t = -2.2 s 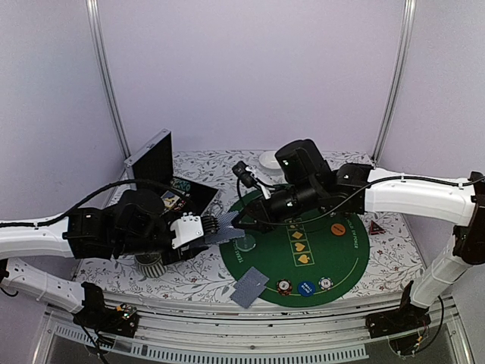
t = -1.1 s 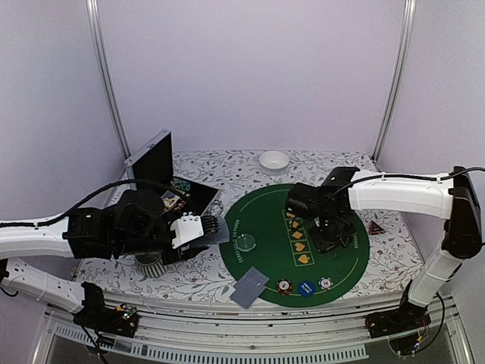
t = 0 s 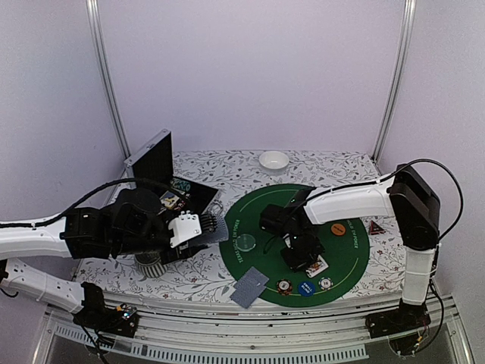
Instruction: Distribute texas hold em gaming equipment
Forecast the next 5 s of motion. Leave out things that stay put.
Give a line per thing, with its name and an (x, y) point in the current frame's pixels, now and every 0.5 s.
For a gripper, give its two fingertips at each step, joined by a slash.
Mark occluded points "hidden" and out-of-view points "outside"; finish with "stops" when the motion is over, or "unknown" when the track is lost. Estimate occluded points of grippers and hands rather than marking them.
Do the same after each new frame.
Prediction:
red diamonds number card: hidden hidden hidden hidden hidden hidden hidden hidden (214, 231) (220, 229) (238, 218)
robot's right gripper: (306, 268)/(306, 268) (304, 269)/(305, 269) (284, 261)/(296, 258) (310, 239)/(325, 238) (317, 266)/(329, 266) (309, 267)/(320, 268) (280, 212)/(305, 208) (218, 227)/(235, 216) (209, 229)/(227, 220) (219, 228)/(227, 223) (235, 218)/(235, 218)

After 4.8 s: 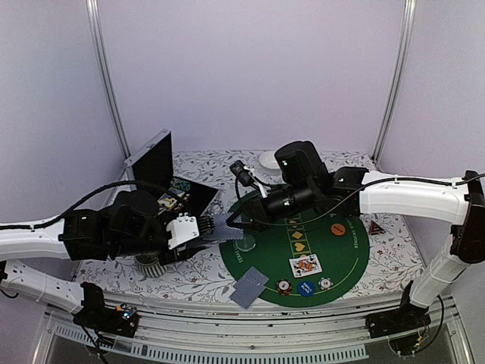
red diamonds number card: (224, 227) (259, 205) (308, 214) (316, 234) (312, 244) (305, 245) (305, 243) (305, 243) (305, 243) (301, 243) (300, 243)
robot's right gripper: (228, 223)/(228, 223) (264, 200)/(264, 200) (313, 210)/(313, 210) (334, 235)/(334, 235) (305, 246)/(305, 246) (300, 245)/(300, 245) (292, 244)/(302, 241) (281, 213)/(297, 210) (303, 236)/(317, 233) (301, 241)/(312, 239) (300, 240)/(313, 238)

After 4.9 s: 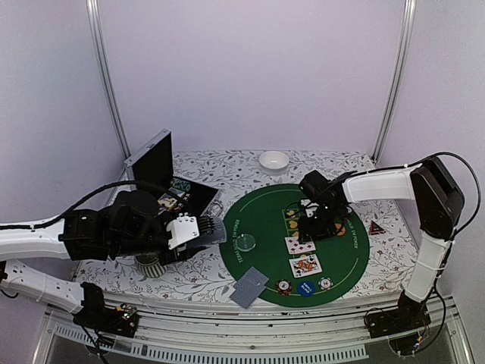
robot's right gripper: (300, 243)/(312, 241) (291, 222)/(295, 221) (292, 237)/(293, 236) (290, 240)/(294, 239) (311, 231)/(314, 230) (316, 244)/(318, 244) (315, 247)/(321, 246) (252, 209)/(278, 198) (207, 228)/(225, 215) (211, 229)/(233, 218) (219, 229)/(225, 226)

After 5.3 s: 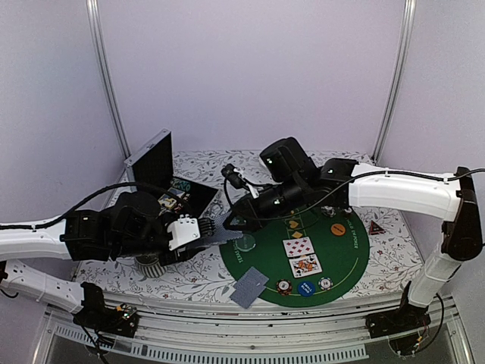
red diamonds number card: (224, 228) (272, 196) (318, 209) (312, 219) (302, 228) (301, 226) (300, 225) (300, 225) (299, 225) (295, 229) (295, 230)
robot's right gripper: (226, 224)/(227, 224) (269, 194)/(269, 194) (320, 208)/(320, 208) (309, 225)/(309, 225) (297, 229)/(297, 229) (293, 226)/(294, 226) (269, 218)/(294, 214) (289, 206)/(311, 203) (291, 220)/(307, 217) (289, 227)/(305, 224) (283, 215)/(304, 210)

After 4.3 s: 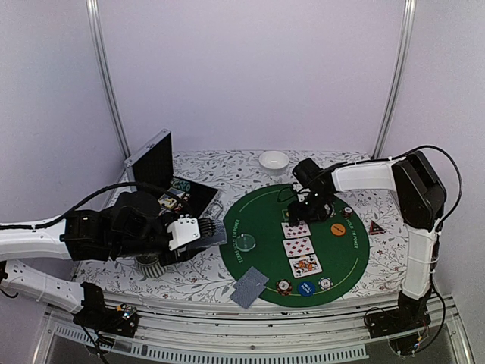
robot's right gripper: (290, 225)/(305, 223) (290, 228)/(308, 224) (231, 198)/(245, 188) (203, 229)/(218, 220) (213, 227)/(228, 219) (218, 226)/(222, 225) (223, 222)/(224, 222) (214, 223)/(219, 221) (210, 223)/(224, 217) (215, 201)/(235, 192) (345, 171)/(369, 173)

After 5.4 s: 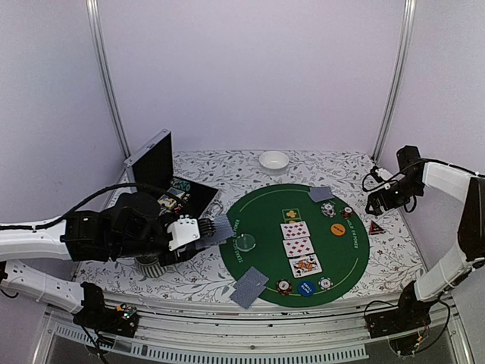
red and black triangular marker: (376, 229) (376, 229) (376, 229) (376, 229) (376, 229) (376, 228) (365, 234) (359, 237) stops
robot's right gripper: (367, 211)/(387, 204) (370, 232)/(387, 225) (368, 234)/(385, 224) (369, 235)/(383, 226) (373, 235)/(383, 227) (373, 233)/(384, 226) (359, 235)/(369, 226) (351, 246)/(363, 232) (345, 218)/(360, 195) (264, 177)/(279, 167) (218, 212)/(227, 208)

